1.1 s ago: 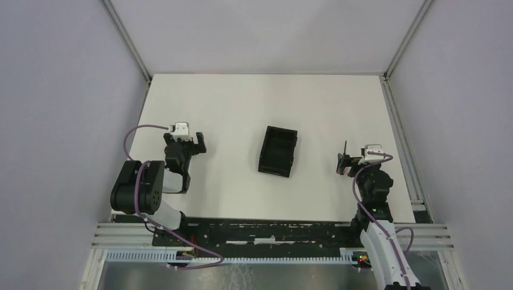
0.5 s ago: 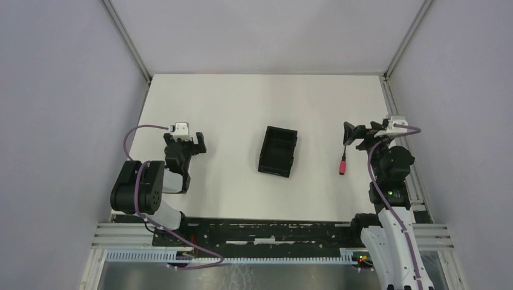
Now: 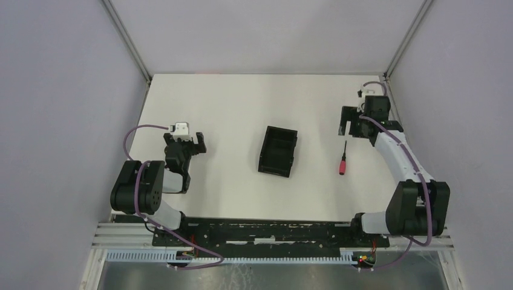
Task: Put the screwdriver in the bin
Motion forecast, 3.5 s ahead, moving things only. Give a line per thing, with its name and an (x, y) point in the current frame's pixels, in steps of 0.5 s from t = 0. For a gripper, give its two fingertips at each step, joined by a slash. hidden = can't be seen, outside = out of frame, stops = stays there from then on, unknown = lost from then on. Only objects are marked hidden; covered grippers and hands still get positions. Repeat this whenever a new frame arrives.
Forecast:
red-handled screwdriver: (344, 159) (346, 157) (339, 152) (294, 136) (277, 144) (278, 151) stops
right gripper: (341, 135)/(354, 136) (343, 146)/(353, 146) (337, 152)/(342, 152) (292, 139)/(297, 138) (275, 146)/(280, 144) (270, 147)/(281, 146) (286, 142)/(309, 141) (333, 134)/(371, 135)

